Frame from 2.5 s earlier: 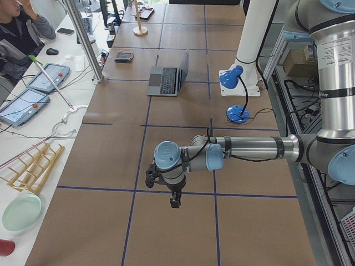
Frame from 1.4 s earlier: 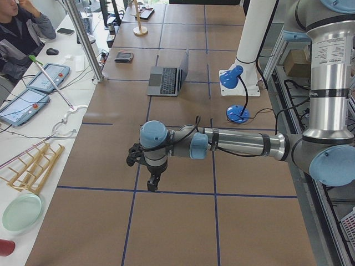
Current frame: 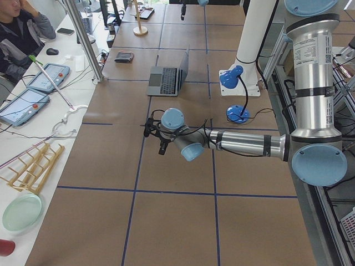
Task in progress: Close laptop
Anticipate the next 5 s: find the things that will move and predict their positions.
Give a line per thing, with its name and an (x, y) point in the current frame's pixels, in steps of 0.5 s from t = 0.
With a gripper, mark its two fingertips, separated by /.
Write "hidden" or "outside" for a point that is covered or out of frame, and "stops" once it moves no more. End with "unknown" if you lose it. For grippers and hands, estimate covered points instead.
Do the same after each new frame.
robot's left gripper: (162, 151)/(167, 135) (171, 130)/(175, 115) (181, 108)/(185, 95) (191, 98)/(194, 86) (194, 87)/(195, 83) (193, 78)/(193, 78) (191, 77)/(191, 77) (191, 76)/(191, 76) (190, 76)/(190, 76) (187, 76)/(187, 76) (182, 75)/(182, 75)
robot's right gripper: (183, 21)/(183, 20) (188, 31)/(188, 31) (195, 38)/(194, 39) (200, 44)/(199, 45) (201, 49)/(200, 50) (200, 51)/(200, 51) (197, 50)/(197, 50) (194, 48)/(194, 48) (191, 47)/(191, 47) (188, 48)/(188, 48) (184, 49)/(184, 49)

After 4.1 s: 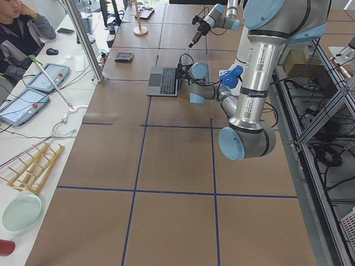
robot's left gripper: (190, 76)/(190, 76) (186, 76)/(186, 76) (181, 75)/(181, 75) (177, 75)/(177, 75) (171, 78)/(171, 78) (168, 80)/(168, 80) (163, 83)/(163, 83) (157, 90)/(157, 90) (158, 94)/(158, 89) (162, 97)/(161, 86) (169, 99)/(170, 88)
robot's right gripper: (190, 47)/(190, 47) (188, 48)/(188, 48) (183, 49)/(183, 49) (180, 48)/(180, 48) (174, 52)/(174, 52) (167, 56)/(167, 56) (162, 60)/(162, 60) (159, 66)/(159, 66) (159, 67)/(160, 67) (163, 62)/(166, 57) (169, 48)/(170, 42)

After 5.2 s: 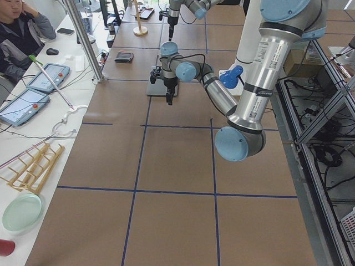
robot's left gripper: (171, 105)/(173, 94) (169, 131)/(174, 119) (169, 171)/(175, 154) (186, 198)/(189, 178) (187, 200)/(190, 180) (185, 199)/(188, 179) stops
robot's right gripper: (171, 42)/(171, 36) (176, 23)/(174, 17) (184, 10)/(181, 6) (188, 6)/(187, 2) stops

